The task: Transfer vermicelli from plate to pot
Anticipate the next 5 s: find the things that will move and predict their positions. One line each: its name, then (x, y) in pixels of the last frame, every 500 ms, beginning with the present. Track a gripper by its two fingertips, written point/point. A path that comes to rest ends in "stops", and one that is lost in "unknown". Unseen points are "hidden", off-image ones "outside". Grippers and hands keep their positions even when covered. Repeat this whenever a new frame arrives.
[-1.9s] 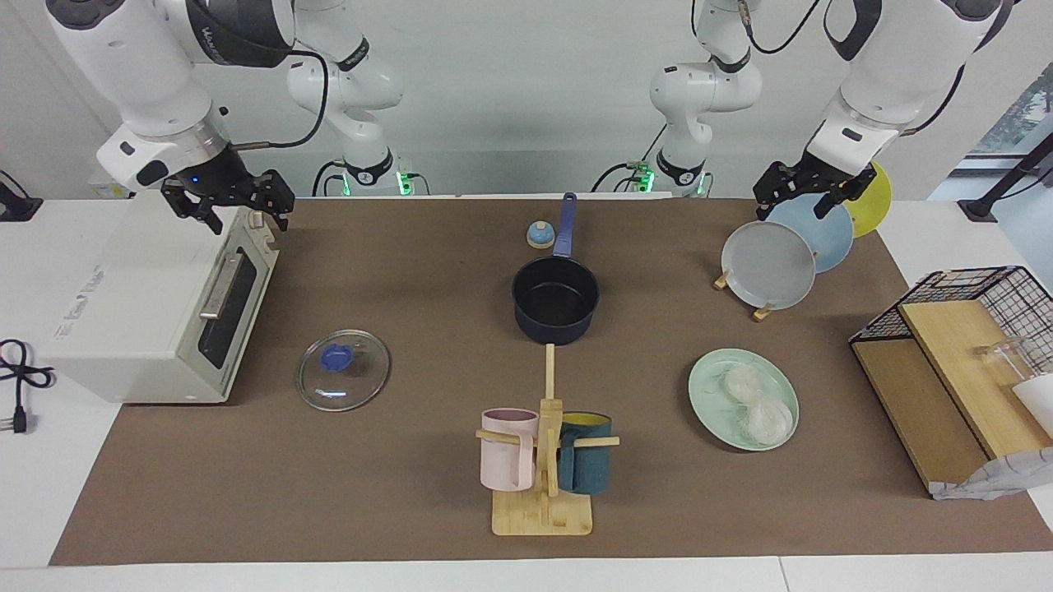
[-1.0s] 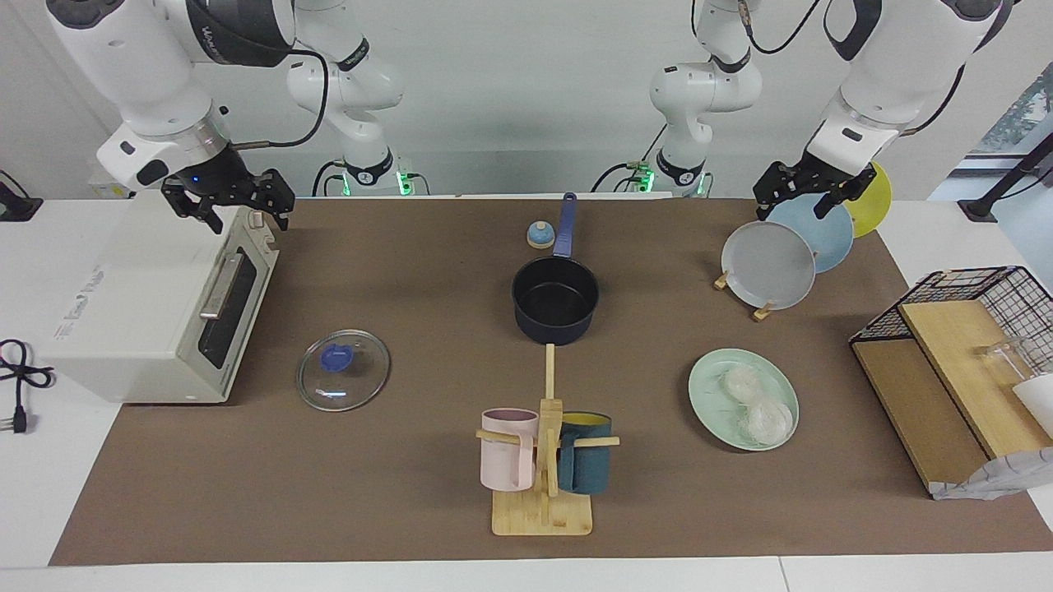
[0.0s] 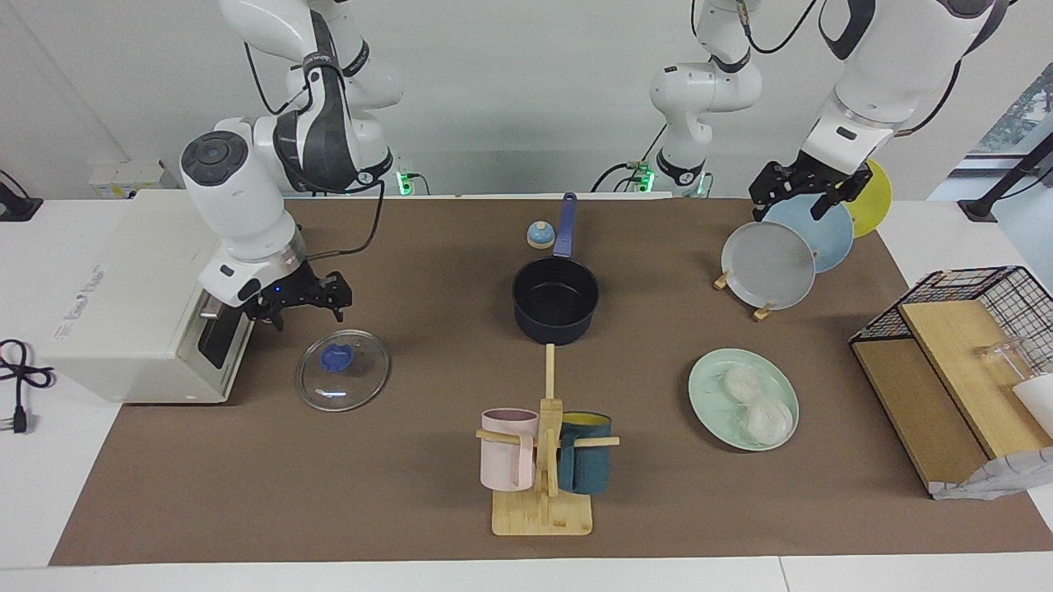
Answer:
glass lid with blue knob: (344, 368) (344, 368) (344, 368) (344, 368) (344, 368) (354, 365) (376, 356) (380, 352) (385, 344) (397, 338) (410, 331)
white vermicelli bundle: (757, 408) (757, 408) (757, 408) (757, 408) (757, 408) (757, 408) (757, 408) (760, 408) (645, 282) (610, 282) (584, 293)
robot's left gripper: (762, 217)/(815, 215) (762, 217)/(815, 215) (763, 230)/(816, 225) (745, 317)/(792, 312) (735, 388)/(779, 380) (738, 398)/(778, 386) (747, 402)/(764, 397) (751, 390)/(762, 386) (636, 261)/(649, 259) (544, 258)/(556, 255) (551, 288)/(561, 285)
robot's right gripper: (283, 327)/(337, 319) (297, 347)/(348, 337) (312, 364)/(360, 355) (315, 366)/(362, 357) (324, 367)/(356, 360) (335, 362)/(368, 354) (357, 351)/(391, 342) (359, 349)/(394, 340) (363, 340)/(398, 332) (374, 332)/(409, 325) (396, 321)/(431, 316)

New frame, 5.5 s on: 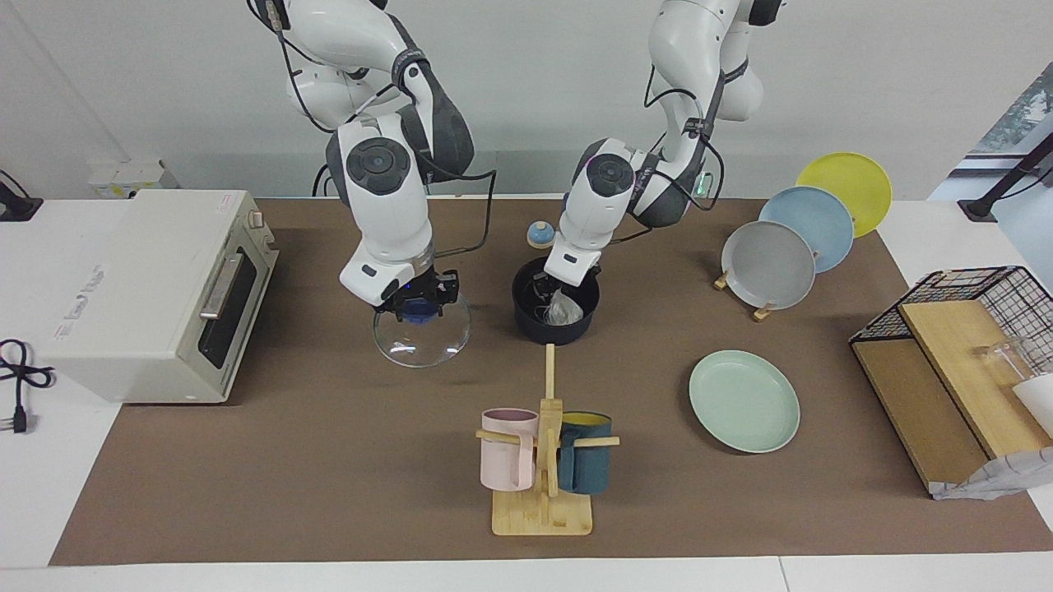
glass lid with blue knob: (421, 326) (441, 319) (476, 306) (546, 285) (556, 289) stops
robot's left gripper: (547, 303)/(562, 299) (613, 281)/(657, 271) (755, 238)/(805, 232) (752, 236)/(802, 230) (761, 230)/(813, 223) stops
robot's right gripper: (402, 318)/(437, 314) (417, 313)/(452, 309) (493, 281)/(527, 280) (536, 268)/(569, 266) (541, 279)/(572, 278) (539, 280)/(570, 279) (541, 283)/(572, 282) (537, 281)/(577, 281) (482, 271)/(533, 275) (347, 234)/(406, 237) (283, 231)/(342, 234)

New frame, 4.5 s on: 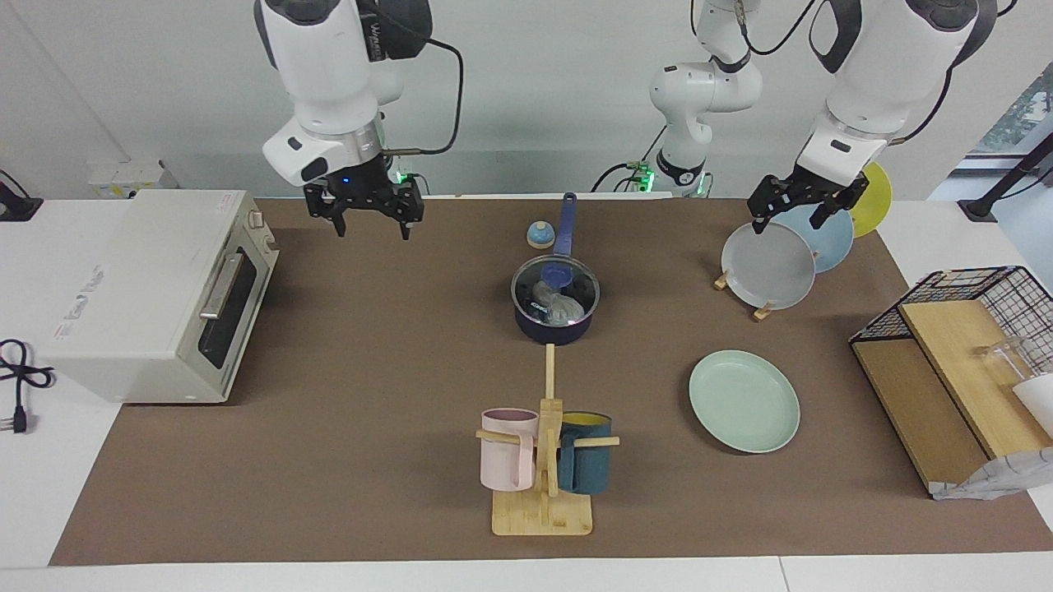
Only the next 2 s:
robot's right gripper: (345, 233)/(404, 236) (282, 232)/(342, 234) (255, 236)/(315, 235) (249, 226)/(308, 226) (238, 228)/(298, 228)

